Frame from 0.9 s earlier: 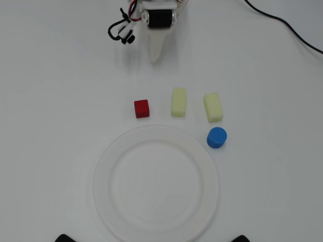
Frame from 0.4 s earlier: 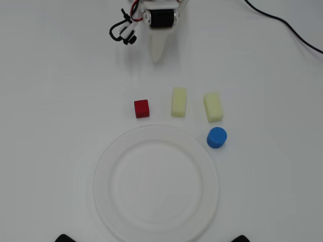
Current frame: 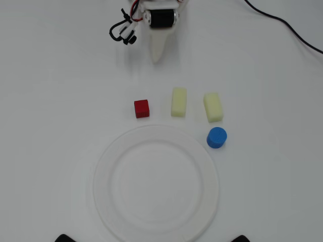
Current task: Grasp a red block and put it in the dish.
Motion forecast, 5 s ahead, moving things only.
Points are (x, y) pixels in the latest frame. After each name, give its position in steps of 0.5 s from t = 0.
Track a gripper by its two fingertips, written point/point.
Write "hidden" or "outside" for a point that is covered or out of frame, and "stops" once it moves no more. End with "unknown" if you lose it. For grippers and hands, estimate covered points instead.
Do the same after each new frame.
red block: (142, 109) (142, 109) (142, 109) (142, 109) (141, 108) (139, 106) (138, 103) (159, 115) (164, 131) (158, 143) (159, 152)
white robot gripper: (155, 63)/(154, 60) (154, 48)/(153, 46) (167, 88)/(166, 85) (145, 112)/(145, 99) (141, 120)/(141, 102) (138, 117)/(139, 101) (135, 114)/(137, 100) (158, 126)/(157, 111) (163, 143)/(162, 128) (156, 154)/(156, 135) (156, 148)/(153, 123)

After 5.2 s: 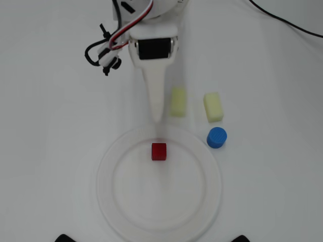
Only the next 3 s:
white robot gripper: (157, 123)/(151, 93) (158, 74)/(149, 51) (160, 78)/(151, 63) (169, 77)/(159, 67) (160, 64)/(159, 61) stops

